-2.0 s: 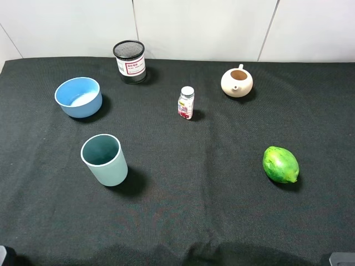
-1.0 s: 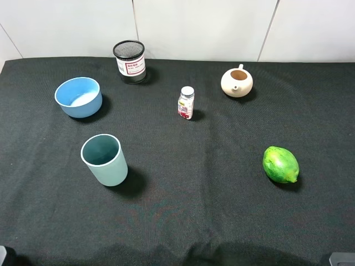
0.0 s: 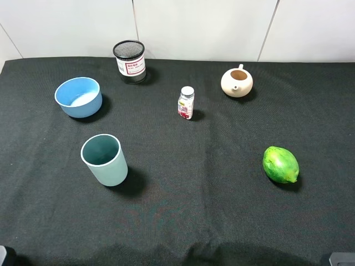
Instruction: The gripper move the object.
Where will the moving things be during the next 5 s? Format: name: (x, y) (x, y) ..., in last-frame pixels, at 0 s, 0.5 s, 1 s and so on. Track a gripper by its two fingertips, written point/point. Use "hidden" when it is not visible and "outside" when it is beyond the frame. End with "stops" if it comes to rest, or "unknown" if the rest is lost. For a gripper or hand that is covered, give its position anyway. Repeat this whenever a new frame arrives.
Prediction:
black robot gripper: outside outside outside outside (3, 51)/(7, 44) (41, 44)/(44, 39) (82, 41)/(86, 37) (114, 46)/(118, 42) (131, 53)/(133, 48) (139, 61)/(138, 52) (145, 66)/(139, 55)

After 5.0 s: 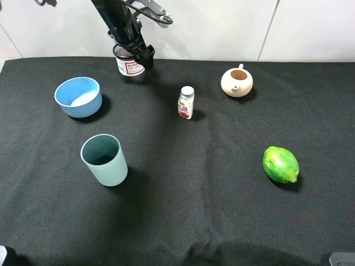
black mesh pen holder with white label: (130, 62) (130, 62) (130, 62) (129, 63) (130, 63) (130, 63) (128, 54) (122, 46) (120, 39) (124, 33) (137, 29)
black robot gripper: (145, 66)/(139, 55) (148, 77)/(140, 61) (145, 76)/(139, 62) (141, 72)/(137, 63) (141, 72)/(137, 64) (141, 71)/(138, 63) (141, 62)/(137, 54) (138, 54)/(134, 46) (139, 48)/(134, 40) (145, 44)/(140, 35) (160, 41)/(154, 32)

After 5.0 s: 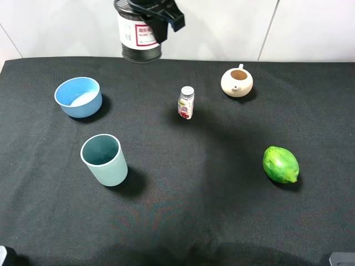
black mesh pen holder with white label: (139, 29) (169, 36) (192, 71) (205, 103) (197, 124) (183, 141) (175, 154) (163, 166) (155, 174) (151, 176) (151, 178)
black robot gripper: (161, 41)/(155, 32) (193, 51)/(187, 39) (217, 93)/(211, 78) (230, 126)/(223, 111) (217, 147)/(212, 132) (196, 167)/(195, 151) (184, 181)/(184, 164) (166, 193)/(169, 177) (156, 201)/(160, 184) (153, 202)/(157, 186) (150, 204)/(158, 188)

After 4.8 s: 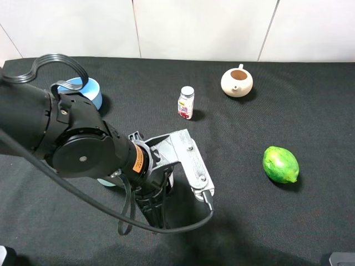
black robot gripper: (151, 203)/(156, 186) (149, 206)/(161, 192) (148, 214)/(172, 203) (149, 212)/(175, 197) (142, 208)/(172, 190) (133, 192)/(167, 167) (119, 172)/(154, 139) (77, 158)/(114, 116) (63, 155)/(52, 100) (53, 140)/(13, 77) (32, 105)/(3, 48)

